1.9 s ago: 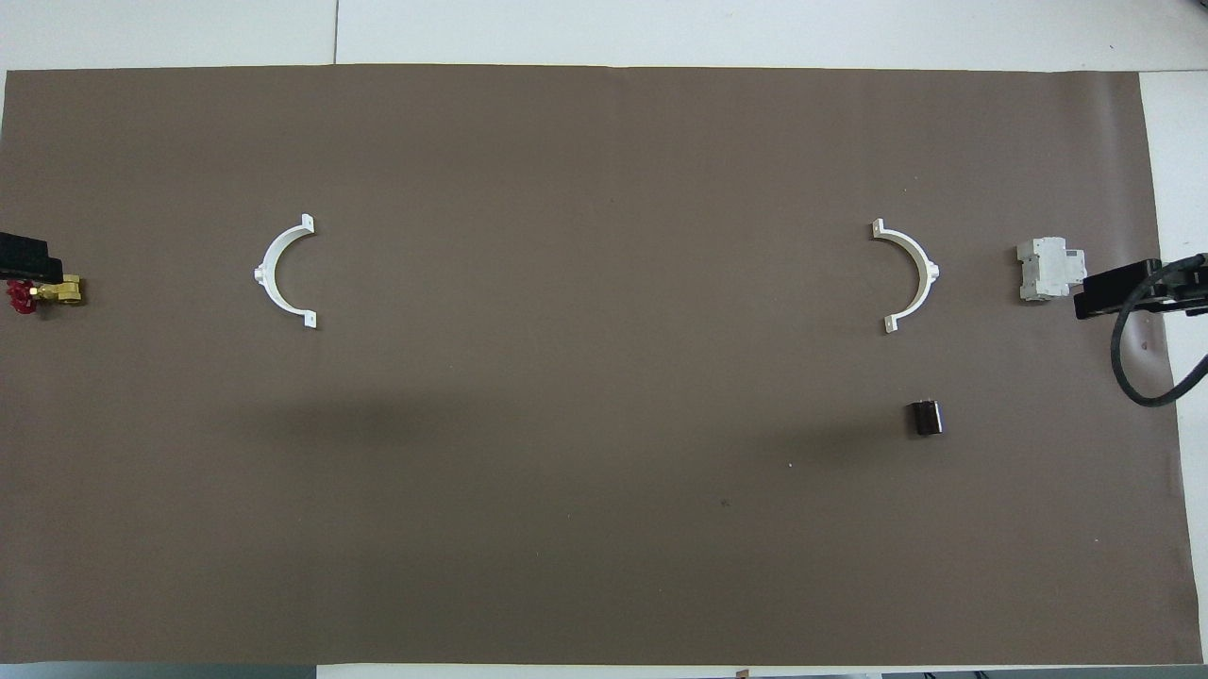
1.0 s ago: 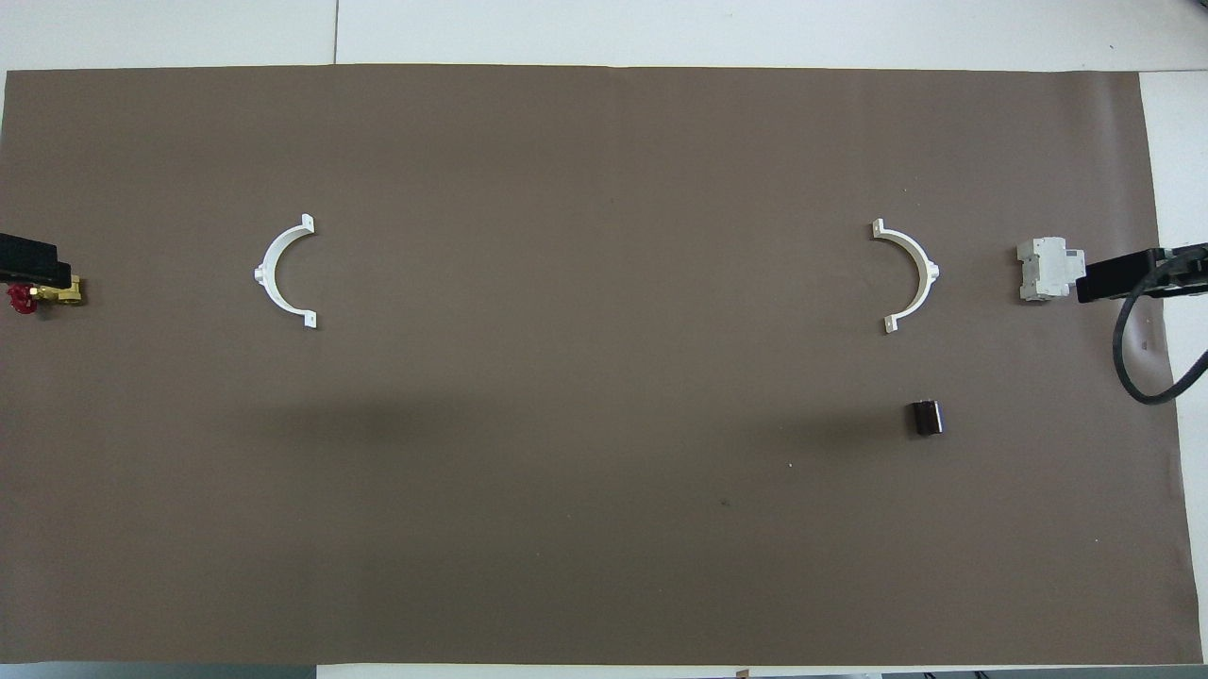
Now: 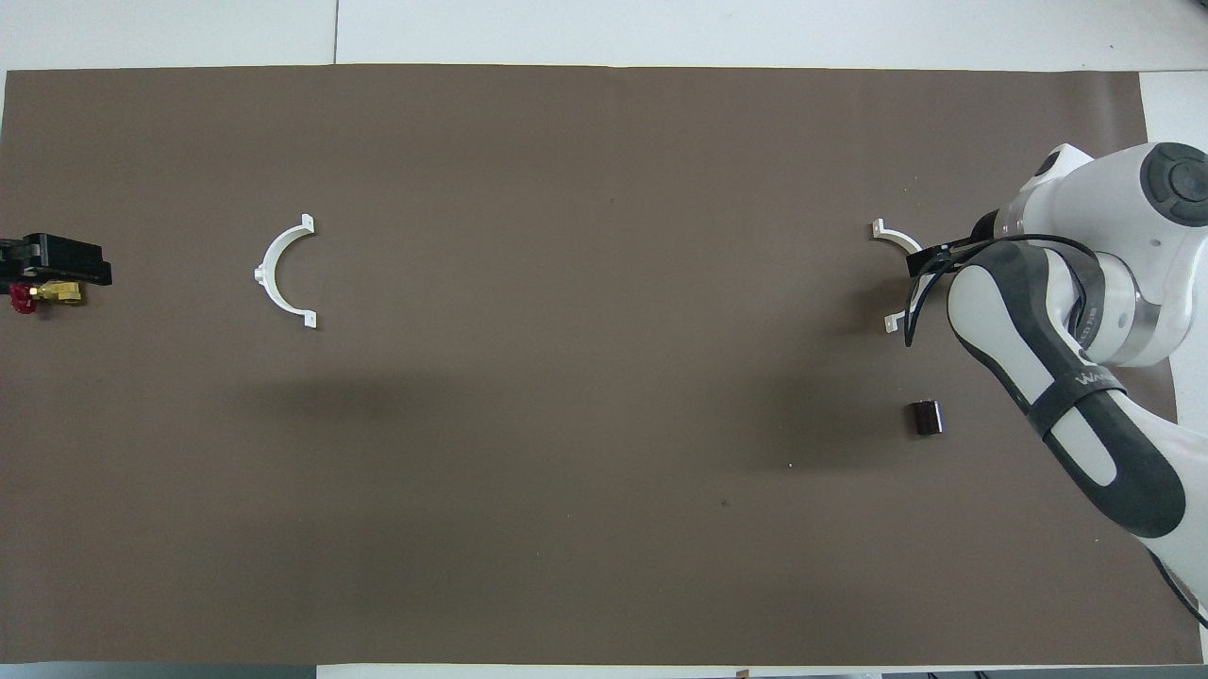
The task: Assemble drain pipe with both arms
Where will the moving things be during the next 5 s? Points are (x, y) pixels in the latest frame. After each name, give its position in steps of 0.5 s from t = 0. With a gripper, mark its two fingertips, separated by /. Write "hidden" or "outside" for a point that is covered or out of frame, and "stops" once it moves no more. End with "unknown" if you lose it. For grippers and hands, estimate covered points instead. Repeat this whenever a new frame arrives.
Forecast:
white half-ring pipe clamp: (285, 272) (285, 272) (285, 272) (285, 272) (283, 269) (267, 258) (270, 249) (349, 245) (462, 249) (522, 257) (544, 279)
white half-ring pipe clamp: (906, 275) (906, 275) (906, 275) (870, 259) (777, 261) (617, 293) (609, 296) stops
robot's left gripper: (95, 272)/outside (201, 257)/(120, 260) (266, 257)/(195, 257) (293, 272)/(230, 271) (270, 268)/(255, 268) (246, 254)/(231, 254) (220, 247)/(204, 247) (328, 246)/(312, 247) (440, 249)/(425, 251) (502, 262)/(487, 264) (524, 284)/(510, 284)
robot's right gripper: (986, 253)/(922, 265) (967, 264)/(929, 272) (959, 263)/(924, 271) (946, 264)/(932, 267) (811, 242)/(795, 243) (639, 291)/(625, 292) (646, 294)/(632, 295) (655, 288)/(618, 291) (795, 246)/(713, 246) (1098, 286)/(987, 288) (1103, 308)/(998, 312)

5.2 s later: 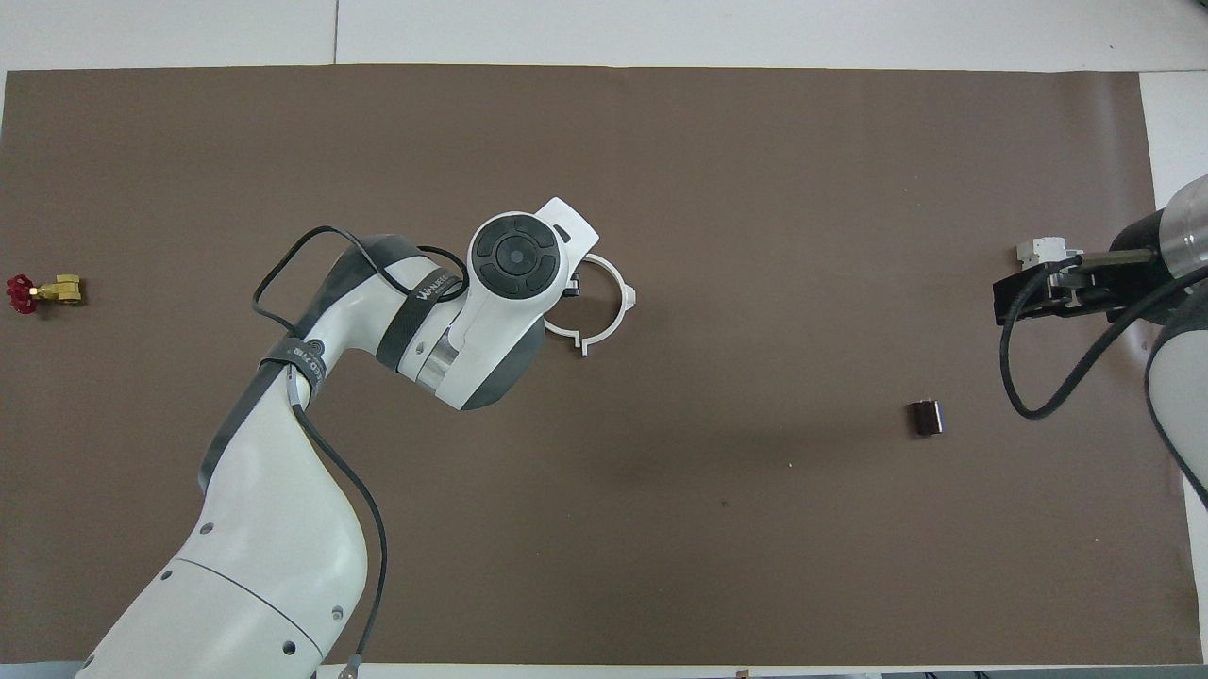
robot's left gripper: (530, 290)/(516, 290) (536, 289)/(522, 290) (540, 296)/(526, 297) (543, 301)/(529, 301) (543, 301)/(529, 301) (543, 300)/(529, 301) (543, 300)/(529, 300) (563, 295)/(508, 296) (485, 252)/(415, 262) (302, 234)/(221, 244) (160, 253)/(67, 263)
robot's right gripper: (1111, 309)/(1005, 312) (1129, 309)/(1023, 312) (1138, 306)/(1032, 309) (1139, 306)/(1033, 308) (1141, 304)/(1034, 307) stops

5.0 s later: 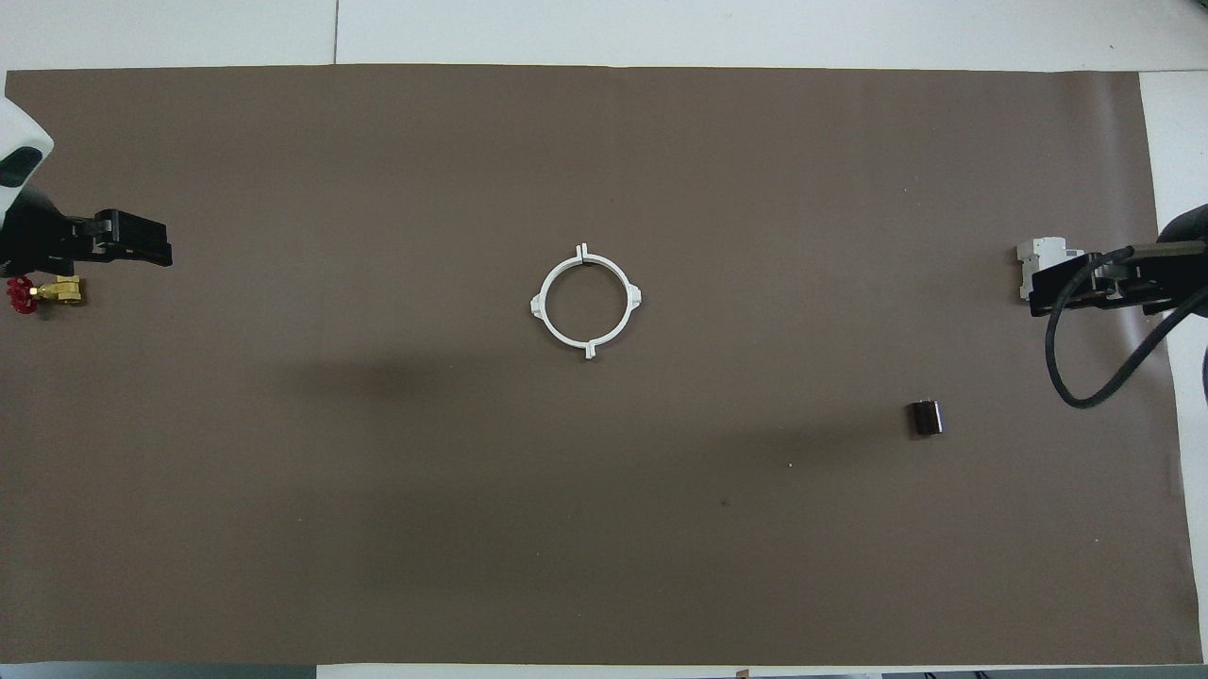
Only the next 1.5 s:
robot's left gripper: (159, 253)/(65, 264) (101, 266)/(4, 276) (99, 284)/(1, 291) (96, 287)/outside

